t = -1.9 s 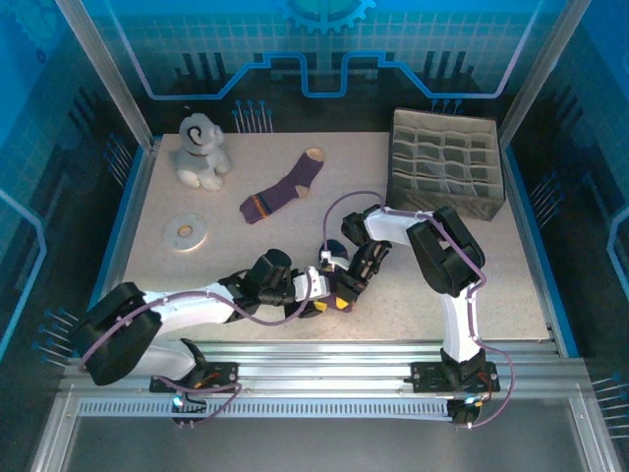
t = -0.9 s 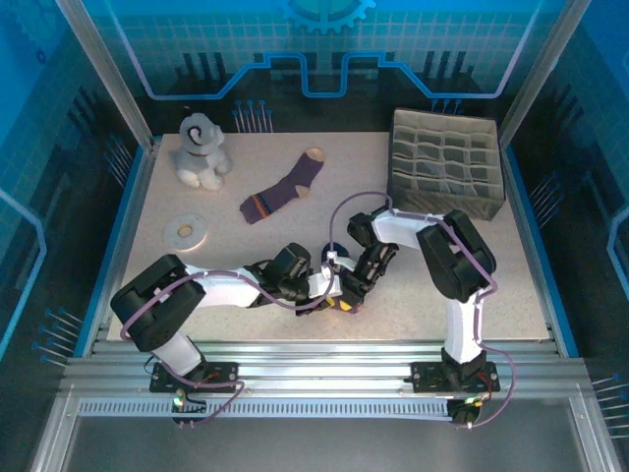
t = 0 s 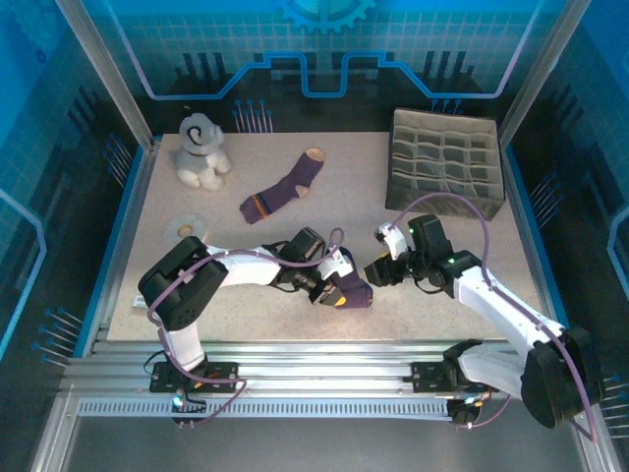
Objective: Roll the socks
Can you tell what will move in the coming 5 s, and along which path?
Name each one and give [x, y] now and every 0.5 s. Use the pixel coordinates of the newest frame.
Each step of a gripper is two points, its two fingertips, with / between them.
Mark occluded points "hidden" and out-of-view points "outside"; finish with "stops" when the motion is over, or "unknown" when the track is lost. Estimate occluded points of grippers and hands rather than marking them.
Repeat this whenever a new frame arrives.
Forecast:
purple sock with teal toe: [349, 281] [346, 278] [344, 275] [343, 275] [341, 275] [338, 275] [335, 274] [339, 274] [343, 274] [345, 279] [345, 281]
robot's left gripper: [343, 296]/[343, 296] [340, 291]/[340, 291] [341, 291]/[341, 291] [338, 289]/[339, 290] [330, 290]/[335, 300] [334, 288]/[338, 307] [336, 284]/[339, 305] [339, 284]/[341, 292] [343, 290]/[343, 290] [344, 297]/[344, 297] [340, 298]/[340, 299]
robot's right gripper: [365, 268]/[377, 261] [369, 278]/[381, 276] [357, 288]/[369, 287] [356, 285]/[360, 284] [352, 283]/[355, 283] [352, 283]/[355, 283] [352, 284]/[355, 284] [354, 284]/[357, 284] [364, 282]/[375, 282] [338, 267]/[344, 266] [342, 271]/[347, 271]

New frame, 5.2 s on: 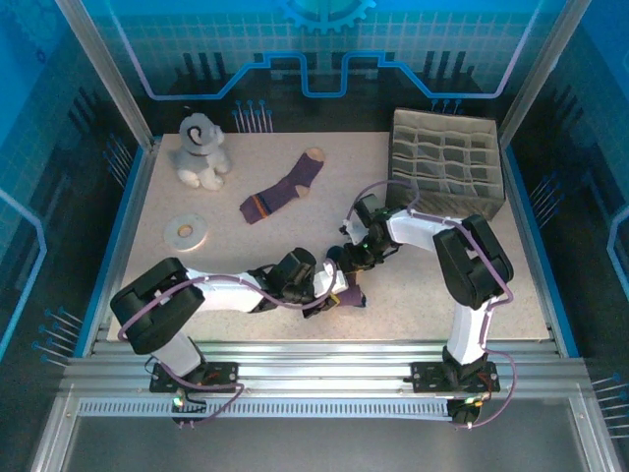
purple sock with teal toe: [345, 280] [346, 280] [346, 280] [345, 280] [345, 281] [340, 281] [332, 281] [329, 283] [325, 286] [326, 291] [328, 294]
robot's left gripper: [337, 296]/[337, 296] [343, 293]/[343, 294] [342, 293]/[342, 293] [341, 294]/[341, 294] [341, 296]/[341, 296] [336, 295]/[337, 297] [323, 275]/[327, 280] [321, 270]/[325, 272] [328, 268]/[331, 269] [322, 262]/[326, 263] [303, 252]/[308, 256]
robot's right gripper: [343, 271]/[349, 271] [357, 252]/[365, 251] [367, 271]/[377, 257] [357, 303]/[359, 278] [361, 307]/[360, 283] [355, 293]/[355, 293] [349, 293]/[349, 291] [347, 297]/[347, 295] [338, 307]/[338, 306] stops

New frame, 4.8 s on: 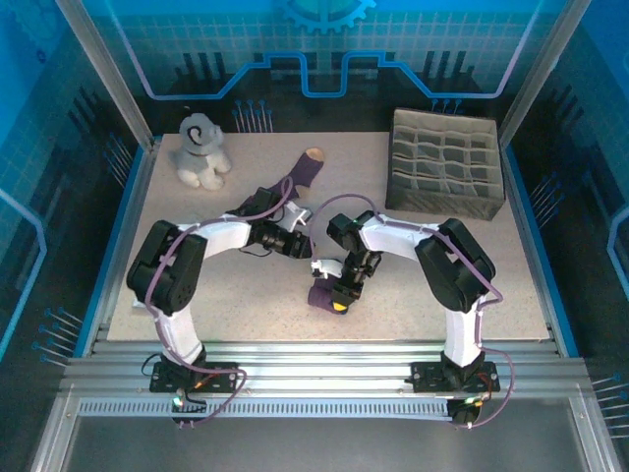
purple sock with teal toe: [327, 294] [329, 293] [333, 293] [336, 292] [340, 292] [346, 287] [344, 283] [341, 279] [338, 277] [335, 276] [331, 278]
robot's left gripper: [311, 248]/[316, 251] [300, 259]/[306, 266] [317, 274]/[321, 291] [328, 278]/[331, 296] [332, 284]/[334, 294] [342, 284]/[342, 285] [339, 282]/[339, 282] [338, 280]/[338, 281] [337, 282]/[337, 282] [336, 282]/[336, 282] [332, 281]/[333, 283]
robot's right gripper: [339, 306]/[340, 305] [341, 304]/[342, 303] [343, 303]/[344, 302] [344, 302]/[345, 301] [347, 300]/[348, 299] [354, 280]/[361, 274] [365, 277]/[374, 264] [355, 294]/[360, 271] [352, 295]/[351, 271] [346, 298]/[345, 275] [344, 284]/[343, 283]

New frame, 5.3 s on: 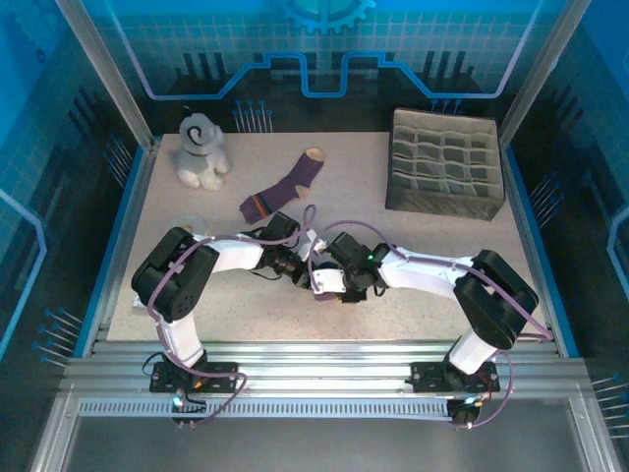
purple sock with teal toe: [328, 281] [329, 284] [330, 287] [331, 288] [334, 291] [339, 295] [343, 297] [348, 297] [351, 295] [355, 293] [358, 290]
robot's left gripper: [326, 279]/[330, 283] [315, 275]/[320, 280] [306, 268]/[311, 273] [304, 269]/[310, 282] [319, 279]/[323, 299] [327, 284]/[329, 304] [332, 289]/[333, 308] [336, 297]/[336, 297] [341, 295]/[341, 295] [346, 294]/[346, 294] [348, 291]/[348, 291]
robot's right gripper: [341, 291]/[341, 287] [337, 297]/[337, 293] [342, 298]/[342, 294] [342, 299]/[343, 296] [345, 303]/[346, 300] [348, 307]/[349, 305] [350, 308]/[351, 306] [352, 308]/[355, 302] [360, 285]/[365, 274] [377, 255]/[391, 244] [379, 260]/[393, 254]

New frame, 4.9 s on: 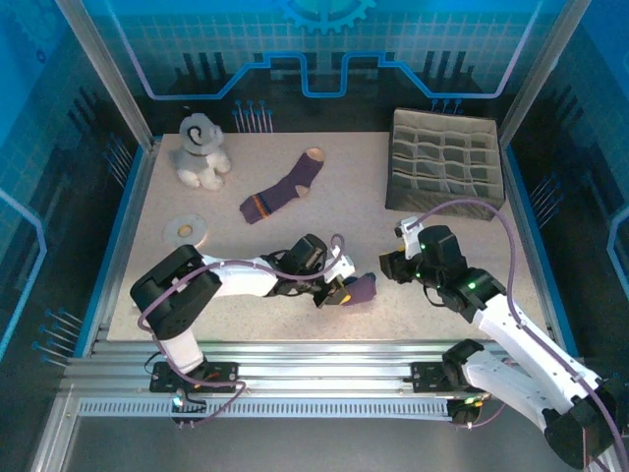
purple sock with teal toe: [358, 290] [357, 289] [356, 288] [355, 287] [353, 284] [354, 282] [356, 277] [355, 275] [354, 273] stops
robot's left gripper: [347, 292]/[347, 292] [348, 290]/[348, 290] [348, 290]/[348, 290] [347, 289]/[347, 289] [341, 285]/[345, 288] [343, 285]/[345, 286] [345, 280]/[346, 281] [347, 279]/[348, 279] [345, 277]/[347, 277] [345, 277]/[347, 277] [341, 276]/[345, 276]
robot's right gripper: [383, 255]/[397, 250] [371, 266]/[386, 261] [362, 277]/[380, 275] [358, 280]/[373, 279] [354, 275]/[363, 275] [359, 271]/[373, 272] [372, 278]/[384, 284] [364, 279]/[376, 287] [360, 275]/[370, 283] [357, 269]/[369, 278] [352, 267]/[361, 274]

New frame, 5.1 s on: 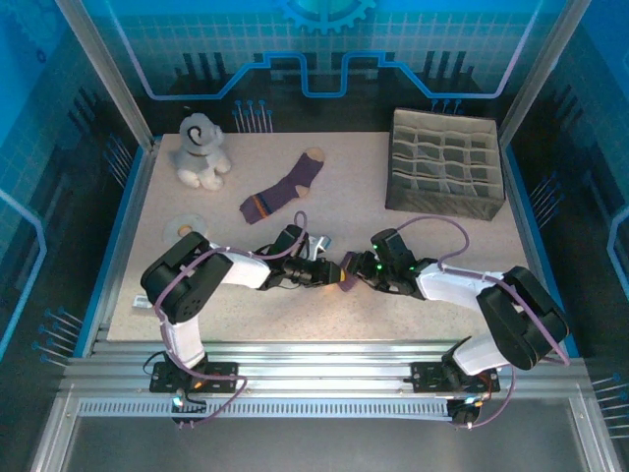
purple sock with teal toe: [350, 271] [346, 269] [344, 268] [344, 268] [345, 267] [344, 266] [341, 266] [350, 236] [380, 201] [404, 172] [409, 161]
robot's left gripper: [339, 276]/[344, 276] [324, 279]/[331, 279] [330, 260]/[334, 260] [336, 265]/[337, 265] [337, 268]/[337, 267] [336, 268]/[336, 268] [334, 270]/[334, 270] [327, 267]/[330, 267] [334, 231]/[340, 234] [365, 198]/[372, 200] [381, 188]/[388, 189]
robot's right gripper: [351, 267]/[360, 274] [348, 264]/[357, 271] [346, 263]/[356, 270] [343, 263]/[354, 271] [341, 264]/[353, 272] [339, 265]/[351, 272] [338, 265]/[346, 269] [343, 238]/[351, 239] [375, 205]/[382, 200] [411, 161]/[419, 158] [409, 158]/[417, 155]

